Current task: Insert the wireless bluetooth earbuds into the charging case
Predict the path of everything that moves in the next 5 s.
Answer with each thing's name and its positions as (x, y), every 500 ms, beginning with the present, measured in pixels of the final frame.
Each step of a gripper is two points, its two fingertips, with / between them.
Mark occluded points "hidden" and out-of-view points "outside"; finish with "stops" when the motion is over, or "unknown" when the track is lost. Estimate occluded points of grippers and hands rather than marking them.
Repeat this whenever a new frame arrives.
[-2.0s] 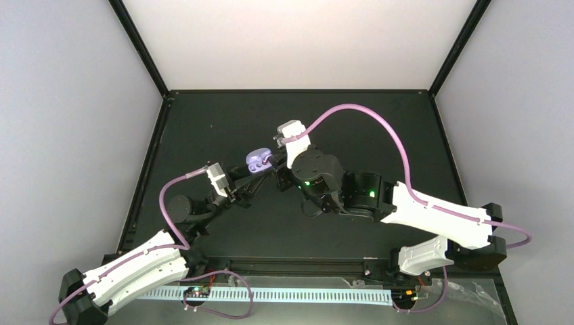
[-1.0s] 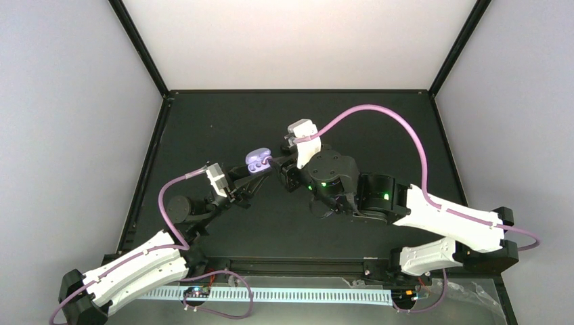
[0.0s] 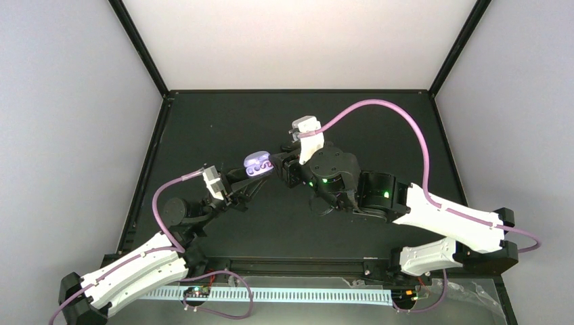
lavender charging case: (258, 164) (258, 165) (250, 170) (249, 173) (250, 175) (251, 176) (251, 176) (252, 177) (252, 177) (255, 177) (258, 177)
purple earbud: (265, 165) (265, 167) (257, 171) (256, 174) (257, 176) (258, 177) (258, 178) (259, 179) (259, 179) (262, 179) (264, 180)
purple earbud: hidden hidden (304, 180) (304, 180) (304, 180) (303, 179) (301, 179) hidden hidden hidden (315, 173)
left gripper: (254, 167)/(266, 178) (254, 168)/(266, 179) (246, 172)/(258, 183) (245, 176)/(257, 187) (245, 177)/(257, 188) (246, 178)/(258, 189) (247, 179)/(258, 189) (248, 180)/(259, 190) (248, 180)/(259, 190) (250, 180)/(262, 190) (254, 180)/(265, 190)
right gripper: (270, 156)/(273, 162) (268, 160)/(271, 165) (302, 149)/(307, 159) (301, 163)/(306, 174) (302, 170)/(306, 180) (302, 172)/(305, 181) (300, 173)/(302, 181) (294, 175)/(298, 182) (290, 175)/(294, 183) (302, 173)/(305, 180) (316, 170)/(317, 176)

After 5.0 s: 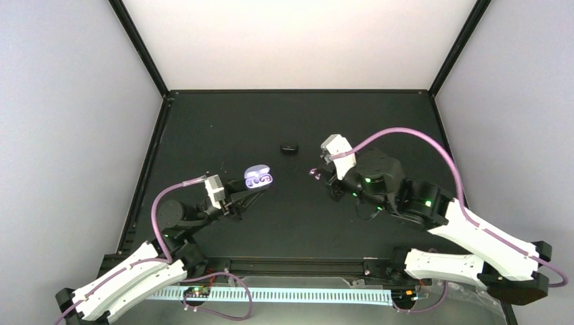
lavender charging case: (258, 177) (287, 171) (293, 173) (299, 176) (306, 179) (305, 178) (303, 183) (304, 190) stops
purple earbud: (265, 180) (293, 174) (299, 177) (305, 180) (311, 183) (311, 183) (309, 187) (310, 195) stops
purple earbud: (315, 173) (311, 167) (309, 170) (306, 172) (303, 175) (301, 174) (298, 182) stops
left gripper: (254, 180)/(265, 190) (284, 172)/(289, 185) (290, 173)/(294, 187) (296, 175)/(299, 190) (301, 177)/(304, 192) (301, 176)/(303, 192) (300, 181)/(301, 196) (301, 188)/(303, 204) stops
right gripper: (317, 170)/(318, 176) (314, 163)/(315, 170) (311, 166)/(312, 172) (308, 169)/(309, 174) (305, 171)/(306, 177) (306, 170)/(308, 176) (322, 165)/(319, 178) (315, 181)/(316, 191) (307, 183)/(308, 190) stops

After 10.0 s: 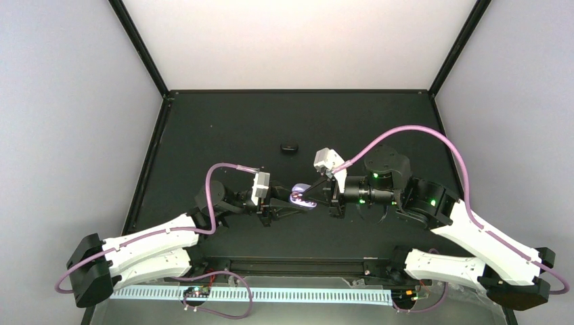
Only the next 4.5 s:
lavender charging case: (303, 197) (304, 198) (306, 199) (306, 199) (301, 200) (300, 202) (299, 196) (280, 159) (271, 157) (271, 162)
left gripper: (301, 195)/(303, 211) (302, 197)/(304, 213) (303, 197)/(305, 214) (303, 198)/(305, 214) (298, 198)/(300, 214) (297, 200)/(299, 217) (296, 192)/(300, 208) (276, 156)/(282, 168) (271, 152)/(276, 164) (272, 156)/(276, 167)
right gripper: (300, 193)/(302, 199) (300, 195)/(302, 200) (299, 196)/(301, 202) (304, 187)/(302, 199) (316, 172)/(308, 185) (313, 177)/(310, 189) (322, 171)/(314, 183) (332, 177)/(325, 184) stops

